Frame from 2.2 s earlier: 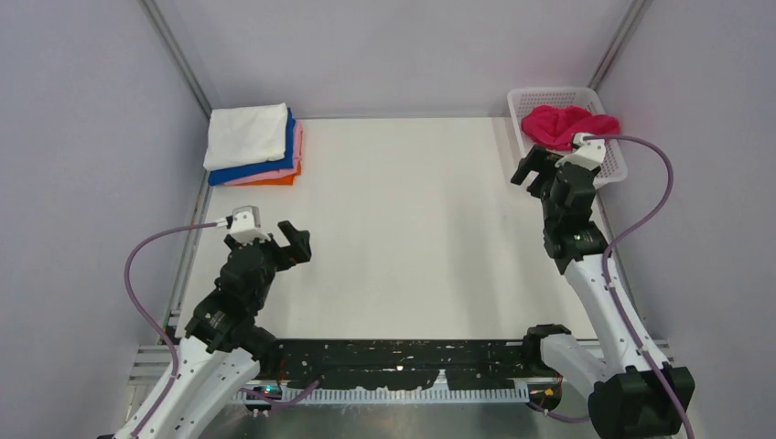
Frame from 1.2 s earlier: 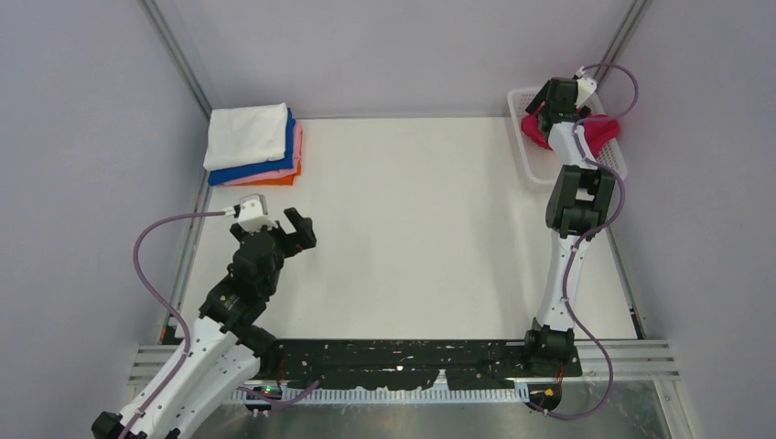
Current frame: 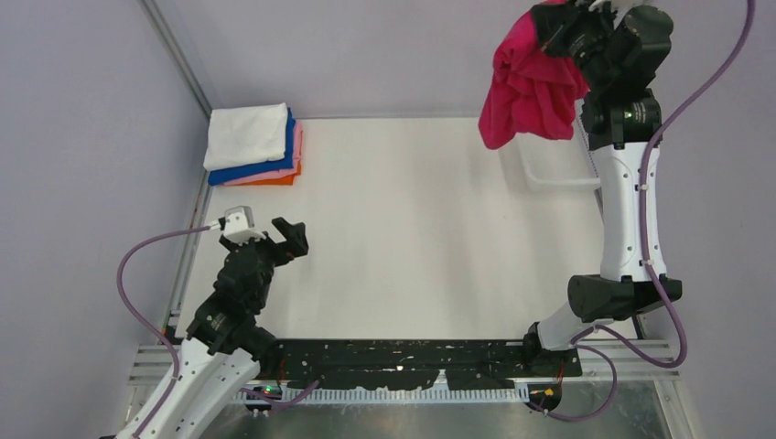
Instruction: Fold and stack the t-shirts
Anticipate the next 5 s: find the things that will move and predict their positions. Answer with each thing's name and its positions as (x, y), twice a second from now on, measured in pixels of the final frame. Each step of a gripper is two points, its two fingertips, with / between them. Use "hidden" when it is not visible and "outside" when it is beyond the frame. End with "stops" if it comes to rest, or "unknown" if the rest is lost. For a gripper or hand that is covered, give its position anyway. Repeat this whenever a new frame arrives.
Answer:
crimson t-shirt: (533, 82) (380, 159) (411, 218) (402, 222) (404, 223) (404, 223) (403, 221) (408, 227) (414, 233) (414, 207) (426, 251)
robot's left gripper: (267, 232)/(302, 222) (265, 236)/(299, 225) (265, 236)/(299, 226) (282, 241)/(316, 233) (338, 269)/(363, 264) (369, 262)/(383, 260) (383, 251)/(384, 251) (352, 240)/(352, 240) (311, 210)/(312, 210) (251, 190)/(252, 190) (252, 211)/(252, 211)
robot's right gripper: (533, 10)/(535, 10) (411, 121)/(413, 120) (395, 172)/(397, 171) (415, 185)/(449, 180) (444, 222)/(477, 225) (413, 251)/(438, 250) (404, 239)/(422, 240) (445, 226)/(446, 226) (500, 210)/(501, 210) (538, 171)/(539, 171) (554, 177)/(555, 177)

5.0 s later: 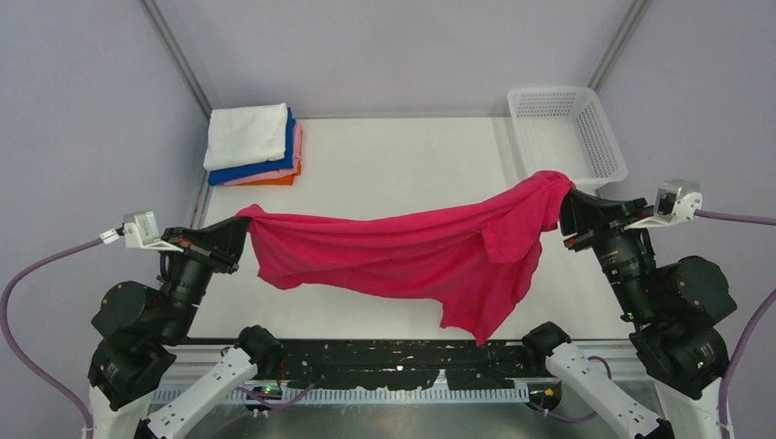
crimson t-shirt: (427, 252) (416, 237) (416, 233) (417, 230) (417, 230) (417, 230) (417, 230) (417, 230) (417, 230) (418, 225) (421, 209)
robot's left gripper: (247, 211)/(248, 211) (302, 210)/(306, 208) (287, 201)/(319, 184) (285, 286)/(309, 269) (295, 277)/(305, 269) (301, 275)/(301, 274) (293, 275)/(294, 275) (292, 274)/(293, 274) (292, 274)/(293, 274) (294, 272)/(295, 271) (283, 213)/(283, 213)
robot's right gripper: (555, 181)/(556, 181) (492, 167)/(500, 169) (478, 165)/(512, 172) (495, 207)/(526, 222) (496, 210)/(527, 225) (501, 214)/(532, 230) (497, 253)/(530, 269) (491, 294)/(509, 304) (491, 305)/(499, 310) (495, 285)/(496, 286) (531, 183)/(532, 184)

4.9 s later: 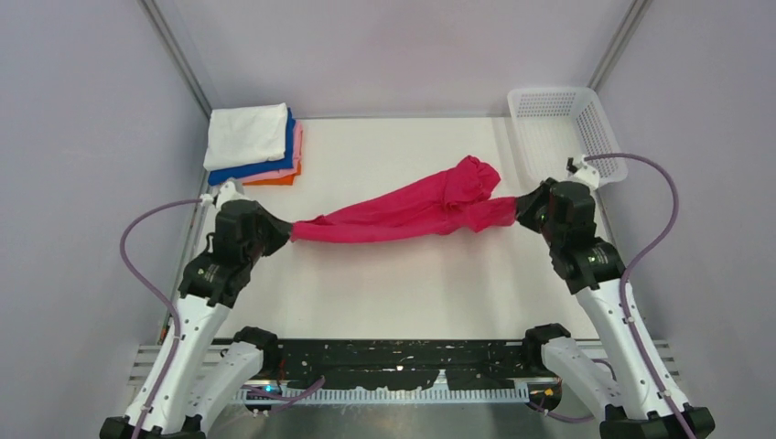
crimson t-shirt: (421, 209) (421, 209) (446, 262) (406, 263) (394, 256) (392, 250) (392, 249) (392, 249) (395, 238) (401, 224) (405, 219)
robot's left gripper: (288, 226)/(289, 225) (234, 179)/(235, 179) (143, 222)/(143, 222) (197, 163)/(198, 163) (291, 156)/(294, 155) (279, 162)/(311, 150) (295, 221)/(326, 207) (308, 231)/(337, 216) (315, 240)/(342, 223) (313, 239)/(340, 222) (295, 260)/(324, 241)
robot's right gripper: (519, 201)/(520, 201) (589, 131)/(591, 131) (734, 166)/(735, 166) (651, 120)/(652, 120) (483, 140)/(486, 140) (454, 149)/(485, 153) (451, 213)/(481, 219) (453, 211)/(482, 219) (460, 187)/(489, 195) (458, 167)/(487, 171) (465, 160)/(493, 158)

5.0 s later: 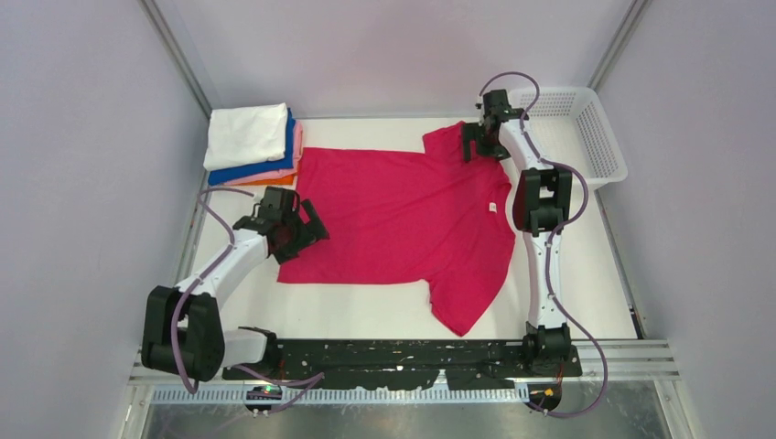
robot's left gripper: (297, 254)/(326, 236) (276, 284)/(298, 261) (278, 278)/(286, 270) (285, 271)/(285, 270) (286, 274)/(286, 273) (285, 276)/(285, 275) (285, 284)/(286, 283) (285, 296)/(285, 295) (289, 280)/(289, 279) (291, 252)/(291, 251) (288, 231)/(289, 230)
robot's right gripper: (466, 161)/(494, 159) (456, 144)/(487, 138) (461, 166)/(495, 165) (462, 198)/(499, 198) (442, 320)/(467, 302) (446, 329)/(463, 317) (471, 325)/(472, 324) (477, 329)/(478, 328) (471, 286)/(472, 285) (474, 250)/(475, 250) (479, 219)/(480, 219)

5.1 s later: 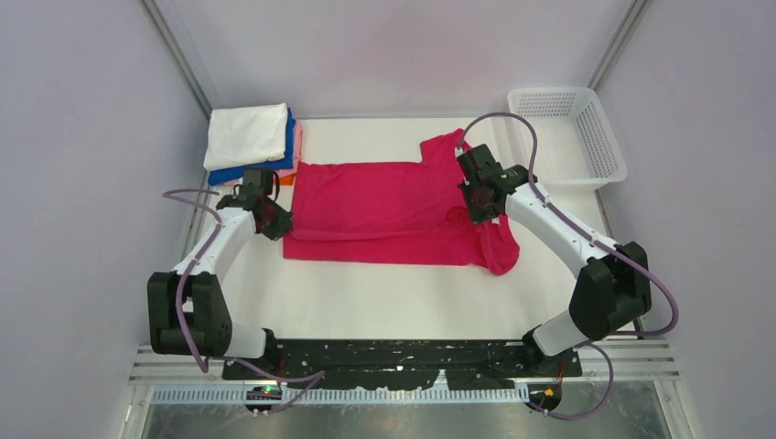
robot's left gripper: (288, 230)/(288, 229) (285, 224)/(298, 210) (283, 221)/(307, 197) (308, 233)/(334, 212) (302, 231)/(328, 211) (297, 203)/(321, 182) (292, 203)/(317, 181) (296, 223)/(321, 202) (305, 244)/(331, 224) (304, 246)/(329, 226) (300, 248)/(326, 227)
robot's right gripper: (480, 218)/(481, 218) (477, 202)/(480, 198) (470, 188)/(498, 168) (471, 238)/(504, 229) (474, 250)/(506, 241) (485, 243)/(518, 233) (502, 238)/(536, 229) (500, 229)/(535, 224) (488, 249)/(506, 249) (508, 254)/(509, 254) (516, 247)/(518, 247)

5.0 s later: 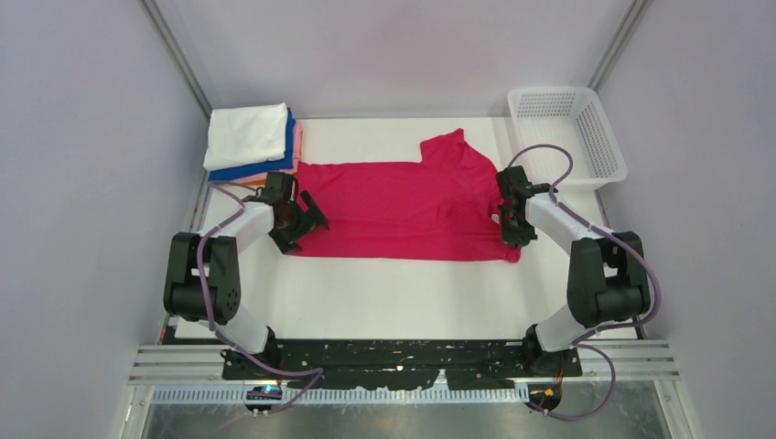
crimson t-shirt: (405, 206) (405, 206) (405, 206) (405, 206) (405, 206) (405, 206) (411, 216) (426, 243) (428, 255) (427, 262) (425, 264)
robot's left gripper: (300, 247)/(326, 227) (299, 248)/(325, 228) (305, 235)/(332, 215) (307, 243)/(333, 223) (304, 245)/(331, 226) (317, 234)/(346, 217) (325, 250)/(354, 236) (345, 287)/(375, 275) (341, 309)/(372, 296) (338, 310)/(369, 297) (330, 295)/(364, 287)
robot's right gripper: (516, 247)/(517, 247) (508, 243)/(532, 241) (469, 203)/(501, 208) (454, 210)/(483, 217) (468, 193)/(498, 200) (442, 221)/(473, 221) (451, 239)/(483, 240) (470, 274)/(504, 276) (477, 289)/(512, 292) (479, 298)/(514, 306) (474, 264)/(507, 271)

